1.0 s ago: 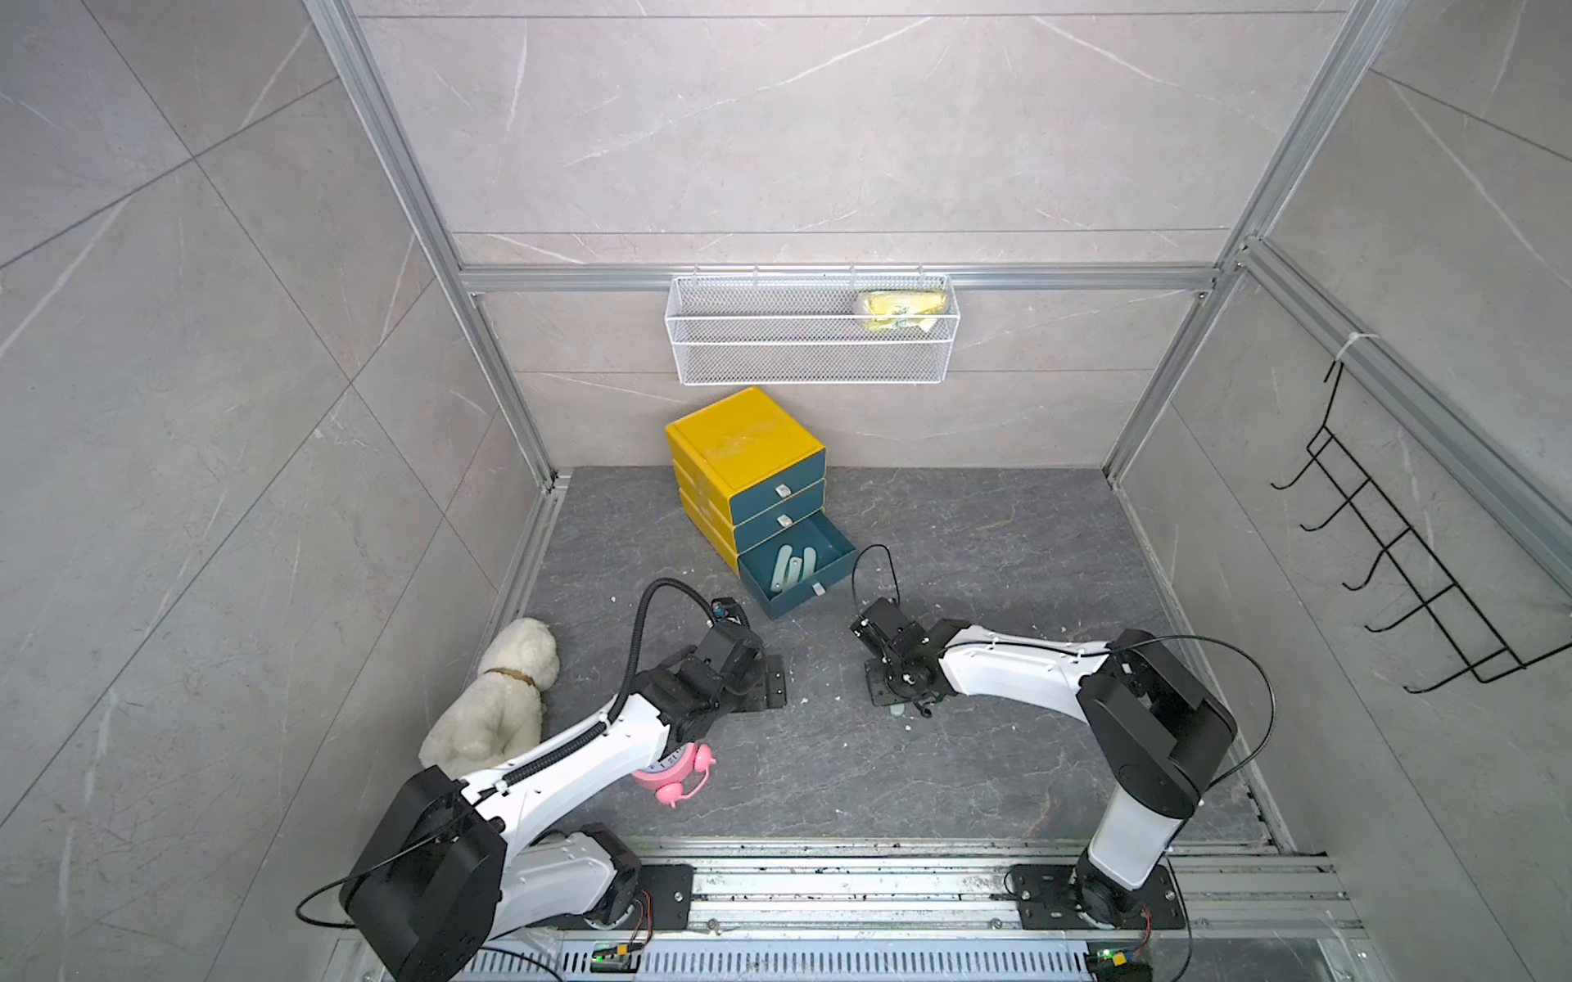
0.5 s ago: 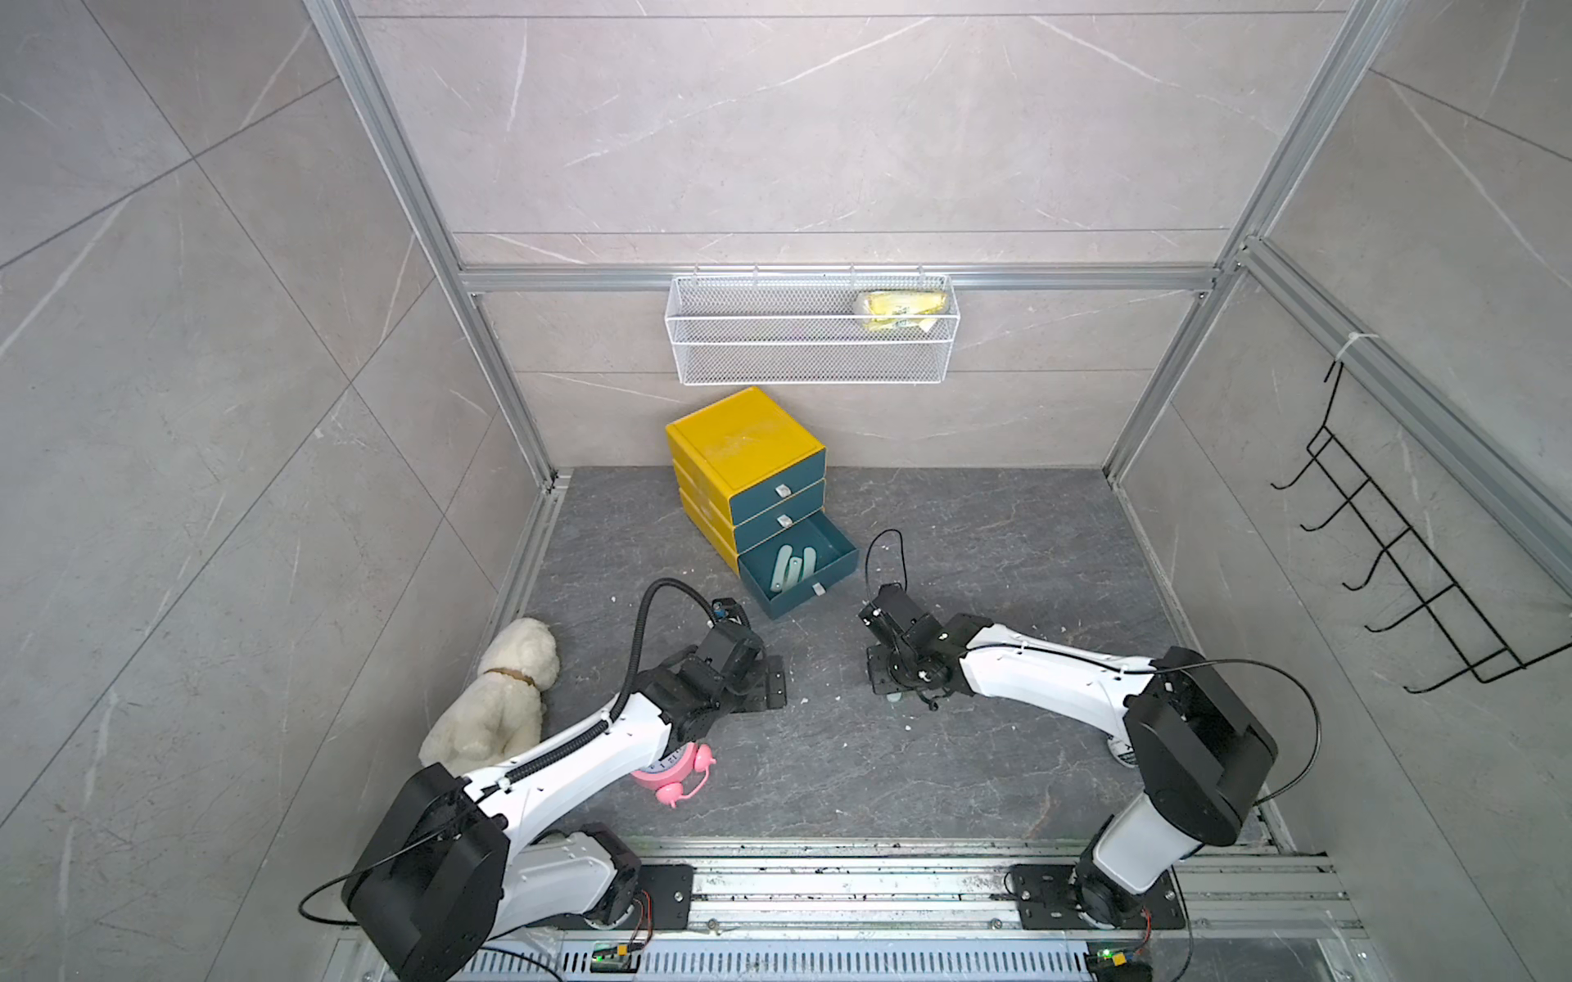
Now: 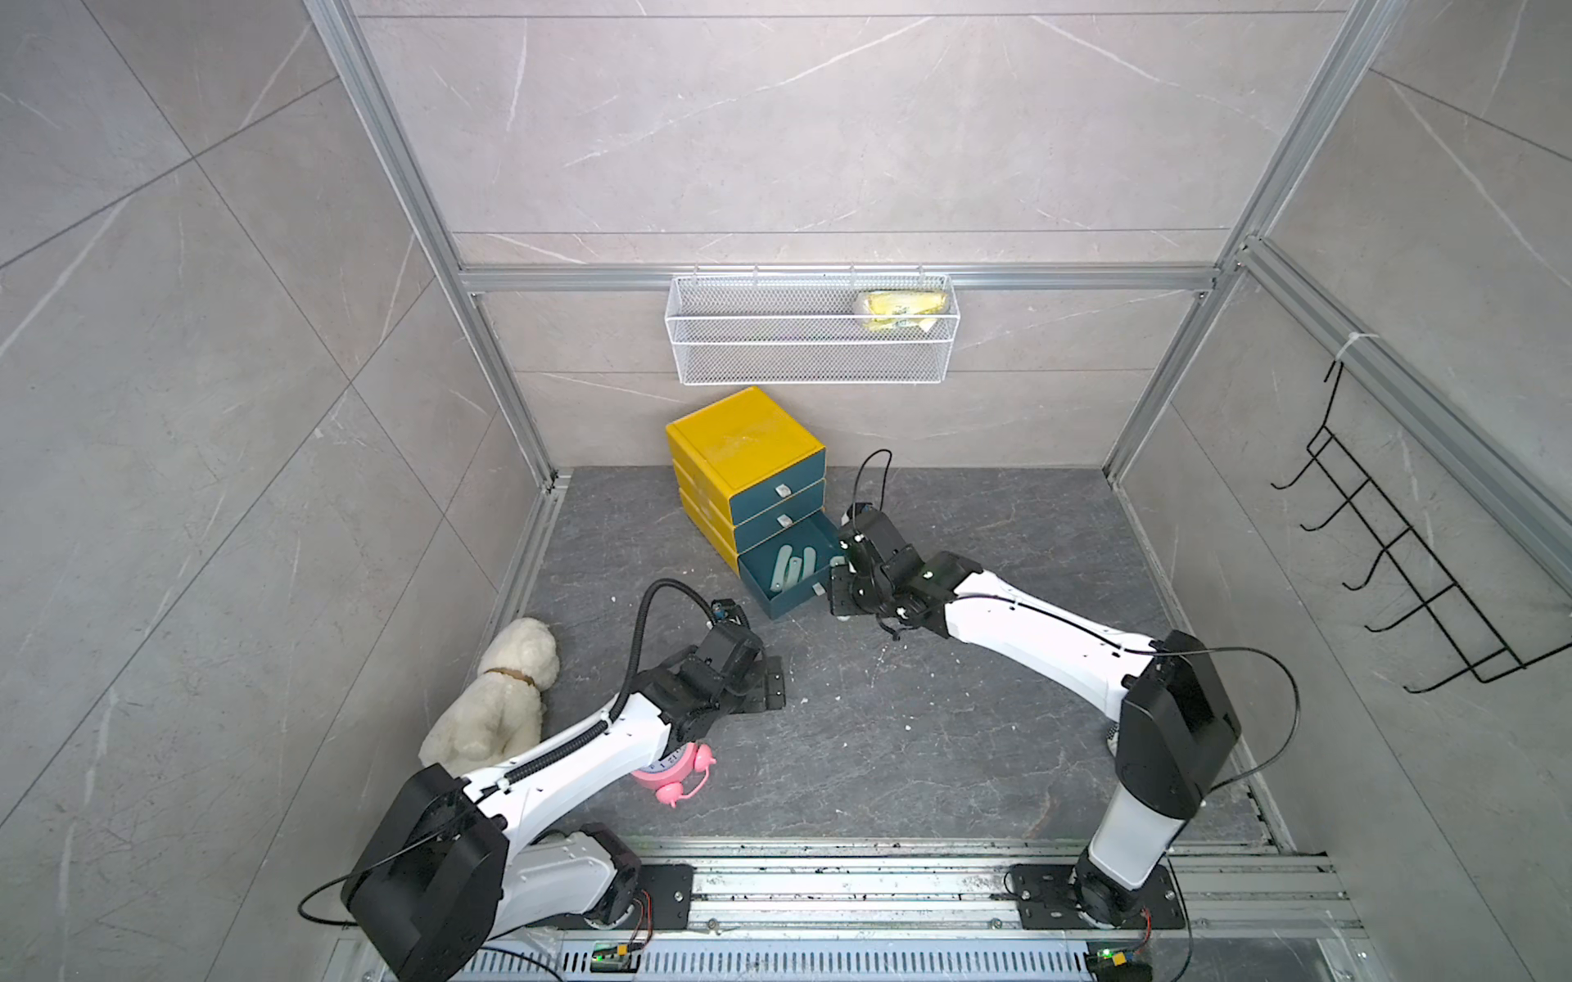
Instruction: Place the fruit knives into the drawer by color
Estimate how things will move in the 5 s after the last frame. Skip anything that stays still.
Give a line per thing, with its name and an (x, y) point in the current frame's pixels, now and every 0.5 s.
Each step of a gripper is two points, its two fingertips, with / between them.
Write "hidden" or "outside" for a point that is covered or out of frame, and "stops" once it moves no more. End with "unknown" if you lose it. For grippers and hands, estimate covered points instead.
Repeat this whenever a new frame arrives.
pale green fruit knife: (838, 587) (807, 567) (804, 567) (805, 564) (805, 563) (804, 561) (797, 554) hidden hidden hidden hidden
teal drawer: (796, 562) (796, 562) (796, 562) (795, 562) (794, 560) (792, 559) (784, 551) (765, 530) stops
robot's left gripper: (719, 681)/(779, 675) (713, 680)/(774, 675) (711, 680)/(773, 674) (706, 653)/(769, 645) (676, 486)/(740, 468) (668, 477)/(727, 466) (668, 478)/(728, 467) (673, 477)/(732, 466) (678, 476)/(736, 463) (676, 474)/(735, 464) (649, 489)/(715, 473)
robot's right gripper: (834, 587)/(847, 586) (813, 557)/(825, 559) (796, 540)/(823, 549) (807, 550)/(835, 560) (826, 593)/(851, 605) (823, 587)/(845, 604) (795, 573)/(814, 591) (776, 553)/(787, 577) (770, 546)/(777, 572) (780, 552)/(785, 580) (818, 554)/(837, 597)

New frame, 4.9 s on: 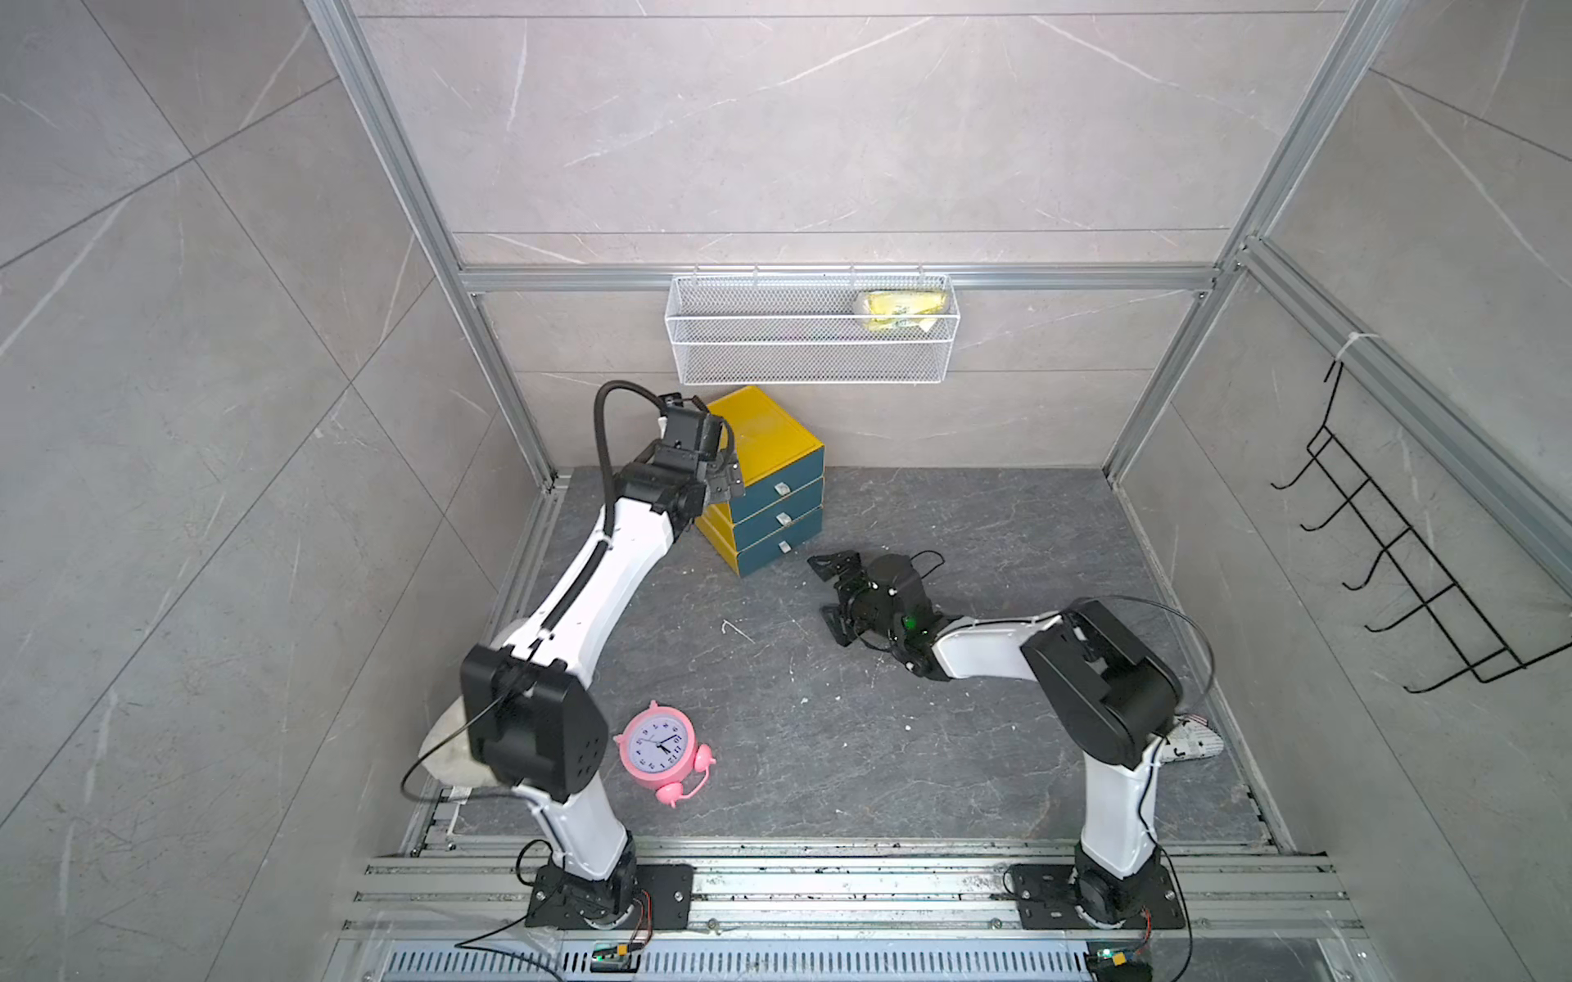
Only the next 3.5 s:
robot's left gripper: (661, 483)/(723, 470) (654, 538)/(719, 532) (601, 611)/(662, 604) (596, 620)/(655, 615) stops
robot's right gripper: (808, 561)/(821, 606) (852, 549)/(893, 571) (917, 551)/(976, 561) (991, 548)/(1062, 554) (1020, 601)/(1086, 609) (1002, 601)/(1064, 605) stops

